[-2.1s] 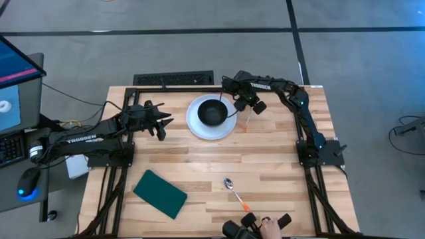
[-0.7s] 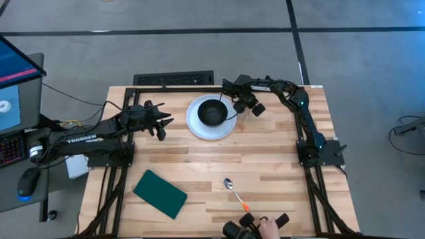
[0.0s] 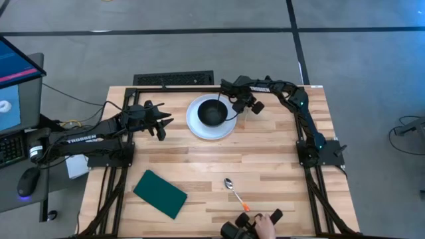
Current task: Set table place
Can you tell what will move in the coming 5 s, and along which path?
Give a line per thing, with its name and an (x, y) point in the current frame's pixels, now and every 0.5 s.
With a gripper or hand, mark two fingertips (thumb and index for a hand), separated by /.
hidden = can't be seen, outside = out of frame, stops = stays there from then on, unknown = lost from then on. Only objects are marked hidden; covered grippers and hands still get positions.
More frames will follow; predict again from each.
human hand: (255, 225)/(258, 216) (254, 225)/(256, 216) (253, 226)/(254, 216) (252, 226)/(254, 216) (252, 227)/(254, 216) (251, 228)/(254, 217) (250, 230)/(252, 219) (252, 232)/(254, 221) stops

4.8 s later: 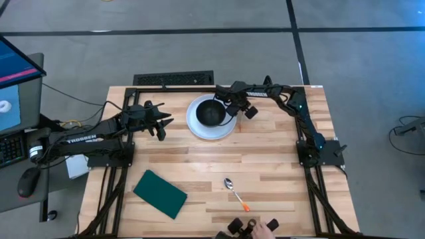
robot's right gripper: (245, 105)/(244, 104) (243, 105)/(242, 104) (244, 106)/(241, 103) (246, 108)/(240, 102) (241, 98)/(237, 91) (237, 94)/(243, 88) (239, 87)/(247, 82) (259, 81)/(269, 78) (251, 107)/(260, 106) (237, 126)/(245, 125) (235, 130)/(243, 128)

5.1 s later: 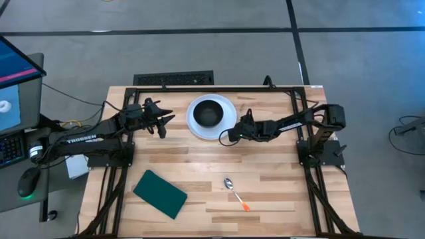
robot's right gripper: (235, 129)/(243, 128) (235, 130)/(243, 128) (237, 131)/(242, 129) (238, 130)/(241, 129) (239, 129)/(241, 129) (240, 129)/(241, 129) (246, 130)/(247, 130) (250, 129)/(251, 129) stops

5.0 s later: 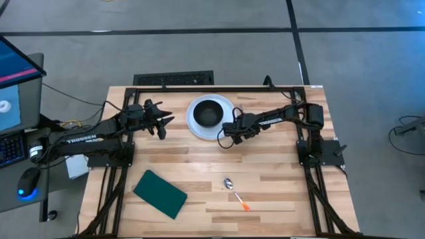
robot's right gripper: (249, 132)/(252, 130) (249, 133)/(251, 132) (249, 134)/(251, 133) (245, 135)/(248, 134) (243, 135)/(248, 133) stops

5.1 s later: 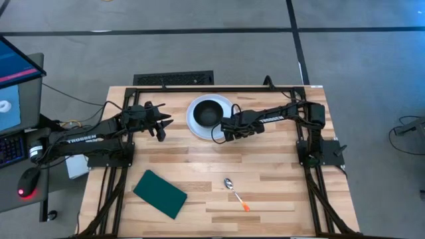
robot's right gripper: (240, 134)/(245, 133) (236, 134)/(243, 132) (236, 133)/(242, 132) (235, 134)/(242, 132) (234, 127)/(240, 124) (239, 111)/(243, 105) (254, 118)/(259, 114) (234, 165)/(238, 160) (239, 195)/(243, 190) (236, 197)/(240, 192) (234, 196)/(238, 191)

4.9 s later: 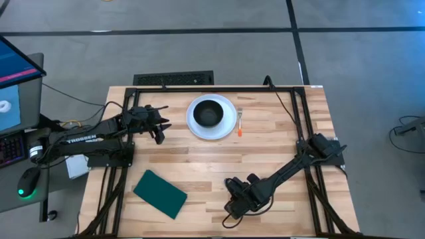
spoon with orange handle: (236, 195) hidden hidden hidden (233, 183) (233, 183) (233, 183) (234, 182) (234, 176) (232, 132) (225, 112)
robot's right gripper: (234, 197)/(238, 191) (233, 195)/(237, 190) (235, 192)/(235, 192) (234, 188)/(234, 188) (233, 170)/(233, 170) (226, 181)/(229, 177) (227, 184)/(232, 177) (230, 181)/(231, 179) (230, 173)/(231, 173) (229, 132)/(229, 131) (219, 107)/(219, 107)

